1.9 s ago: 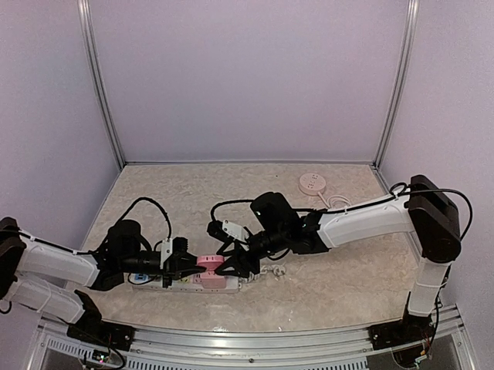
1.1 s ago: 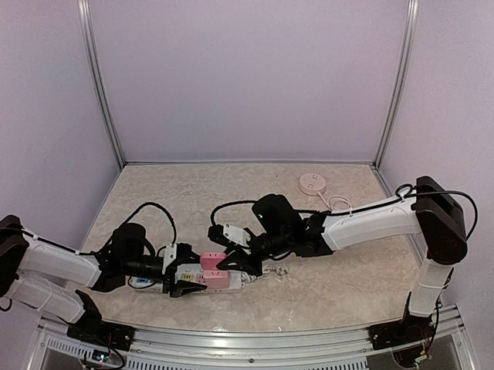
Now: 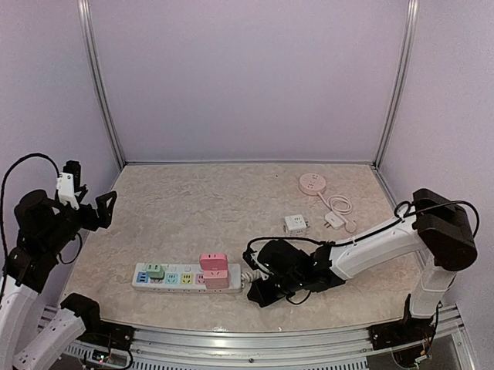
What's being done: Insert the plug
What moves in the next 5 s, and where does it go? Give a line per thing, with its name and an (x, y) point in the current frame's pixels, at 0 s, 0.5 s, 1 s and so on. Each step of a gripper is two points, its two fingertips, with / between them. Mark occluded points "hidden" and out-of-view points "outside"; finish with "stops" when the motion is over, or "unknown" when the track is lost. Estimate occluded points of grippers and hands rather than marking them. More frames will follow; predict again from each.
long white power strip: (187, 278) (172, 269) (173, 262) stops
flat pink plug adapter: (213, 261) (191, 231) (175, 217) stops
pink cube adapter: (216, 277) (187, 243) (169, 228) stops
small green adapter: (155, 271) (158, 275) (172, 272) (177, 271) stops
round pink corded socket: (312, 184) (312, 184) (312, 184) (312, 184) (312, 184) (312, 184) (281, 195) (243, 209) (228, 214) (227, 215) (223, 217)
white cube adapter: (295, 227) (295, 227) (295, 227) (295, 227) (295, 227) (295, 227) (295, 227) (281, 244) (275, 251) stops
flat white plug adapter: (334, 220) hidden (334, 220) (334, 220) (334, 220) (334, 220) (318, 229) (297, 238) (289, 242) stops
robot's left gripper: (86, 189)/(115, 194) (75, 195)/(103, 196) (78, 193)/(107, 195) (89, 194)/(117, 196) (93, 195)/(120, 197) (94, 194)/(121, 197) (95, 195)/(121, 198) stops
robot's right gripper: (249, 296)/(251, 295) (208, 265)/(210, 265) (199, 226)/(201, 226) (237, 186)/(254, 186) (316, 194)/(334, 192) (320, 200)/(326, 199) (286, 213)/(288, 213) (243, 222)/(252, 221) (229, 202)/(255, 196) (217, 217)/(243, 209) (216, 212)/(242, 204)

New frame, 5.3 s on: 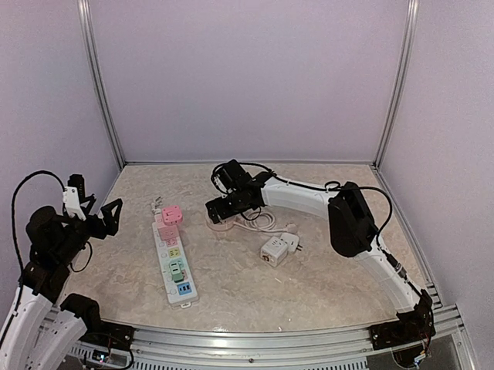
round pink corded socket: (220, 218) (214, 232) (216, 251) (221, 257) stops
white cube adapter: (275, 251) (275, 252) (276, 253) (276, 253) (276, 253) (275, 252) (260, 244) (228, 226) (200, 208) (185, 199) (183, 200)
robot's left gripper: (93, 198)/(120, 201) (93, 197)/(120, 201) (93, 197)/(120, 201) (97, 201)/(122, 205) (98, 203)/(123, 208) (98, 203)/(123, 208) (98, 203)/(123, 208) (134, 175)/(155, 209) (177, 187)/(189, 230) (182, 184)/(192, 220) (184, 188)/(191, 214)
robot's right gripper: (210, 217)/(235, 207) (207, 245)/(221, 231) (225, 259)/(237, 245) (235, 251)/(254, 233) (273, 261)/(296, 243) (270, 257)/(286, 245) (264, 257)/(278, 247) (213, 198)/(226, 199) (190, 197)/(201, 201) stops

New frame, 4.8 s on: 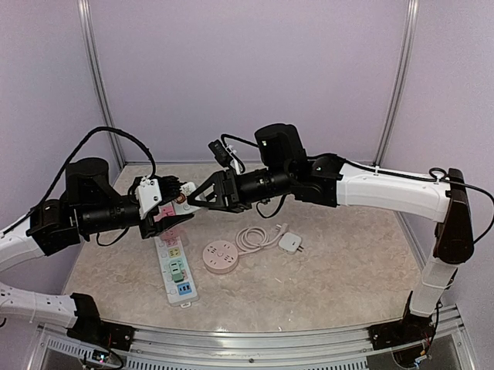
round pink corded socket: (221, 257) (221, 257) (221, 257) (221, 257) (220, 256) (219, 256) (220, 255) (220, 255) (219, 257) (223, 275) (223, 277)
white cube adapter: (185, 199) (181, 201) (179, 202) (174, 199) (162, 200) (160, 202) (159, 201) (155, 198) (156, 205) (188, 235) (212, 244)
flat white plug adapter: (290, 243) (290, 243) (290, 243) (290, 243) (290, 243) (290, 243) (290, 243) (290, 243) (295, 246) (309, 257) (310, 258)
robot's left gripper: (184, 188)/(192, 214) (181, 190)/(189, 214) (172, 194)/(176, 201) (163, 190)/(169, 196) (150, 193)/(161, 200) (149, 195)/(160, 201) (149, 194)/(160, 201) (144, 191)/(155, 197) (145, 197)/(156, 203) (184, 225)/(190, 240) (214, 239)/(214, 255)
robot's right gripper: (190, 201)/(201, 204) (188, 200)/(208, 203) (222, 194)/(242, 184) (224, 250)/(249, 234) (212, 267)/(234, 246) (210, 264)/(233, 243) (215, 273)/(225, 245) (247, 228)/(250, 214) (263, 245)/(266, 237) (274, 283)/(280, 272) (249, 254)/(254, 236)

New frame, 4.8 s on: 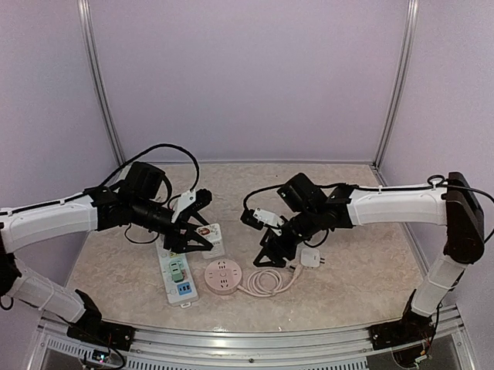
round pink corded socket: (223, 277) (223, 277) (223, 277) (222, 277) (222, 277) (228, 277) (235, 278) (238, 280) stops
white cube adapter: (211, 240) (215, 253) (217, 256) (218, 255) (218, 256) (225, 258) (233, 260) (237, 262) (235, 264) stops
robot's left gripper: (210, 229)/(211, 246) (218, 242)/(217, 259) (219, 242)/(219, 259) (218, 245)/(218, 261) (219, 247)/(218, 264) (223, 249)/(223, 266) (232, 251)/(231, 269) (236, 252)/(236, 273) (222, 242)/(223, 277) (220, 248)/(223, 258) (225, 255)/(228, 263)
robot's right gripper: (256, 263)/(263, 245) (246, 254)/(250, 237) (245, 256)/(248, 240) (245, 257)/(248, 241) (244, 255)/(248, 240) (238, 246)/(245, 236) (244, 250)/(254, 239) (247, 249)/(258, 240) (245, 248)/(256, 241) (236, 250)/(240, 248) (233, 252)/(238, 249)

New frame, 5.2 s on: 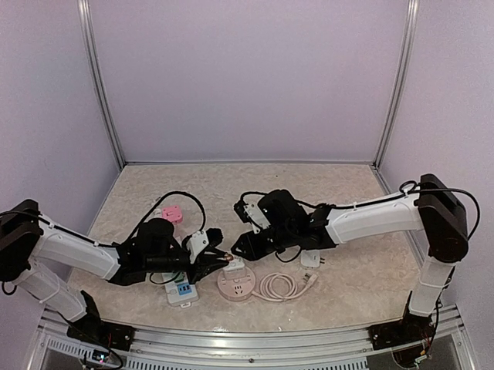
flat white plug adapter: (310, 258) (310, 258) (310, 258) (310, 258) hidden (285, 200) (221, 176) (173, 195) (171, 200) (180, 210) (188, 217)
robot's left gripper: (224, 255)/(227, 264) (216, 241)/(225, 270) (185, 208)/(202, 242) (153, 207)/(173, 228) (148, 208)/(168, 226) (146, 208)/(163, 220) (160, 193)/(171, 202) (166, 184)/(171, 190) (167, 186)/(168, 188) (168, 203)/(168, 208) (179, 211)/(179, 216)
robot's right gripper: (234, 253)/(239, 251) (243, 247)/(264, 236) (308, 251)/(315, 224) (322, 273)/(320, 249) (310, 267)/(310, 250) (298, 249)/(305, 232) (210, 185)/(232, 166) (171, 196)/(191, 174) (167, 200)/(185, 177) (193, 240)/(198, 204) (193, 239)/(196, 217)

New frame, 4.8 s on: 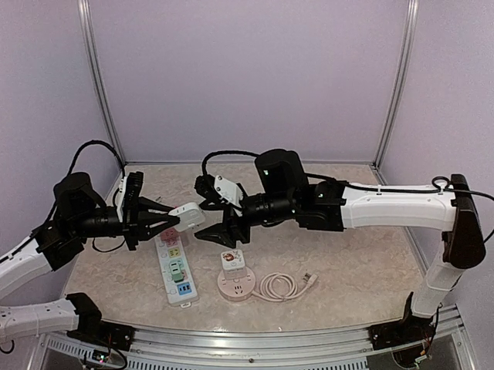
flat white plug adapter: (187, 217) (190, 219) (193, 220) (198, 234) (202, 237) (202, 237) (204, 229) (212, 234) (225, 262) (233, 276) (234, 268)
robot's left gripper: (177, 213)/(177, 218) (183, 214)/(183, 219) (184, 215)/(184, 220) (189, 229)/(190, 234) (194, 233)/(194, 238) (195, 232)/(195, 237) (193, 222)/(194, 245) (169, 226)/(168, 260) (194, 247)/(195, 273) (218, 258)/(221, 280) (223, 265)/(226, 281)
robot's right gripper: (196, 236)/(200, 209) (190, 237)/(191, 226) (191, 237)/(191, 230) (208, 236)/(210, 210) (210, 239)/(211, 224) (208, 242)/(209, 235) (208, 240)/(208, 235) (216, 228)/(218, 224) (231, 272)/(231, 267) (242, 282)/(241, 277) (240, 273)/(239, 268)

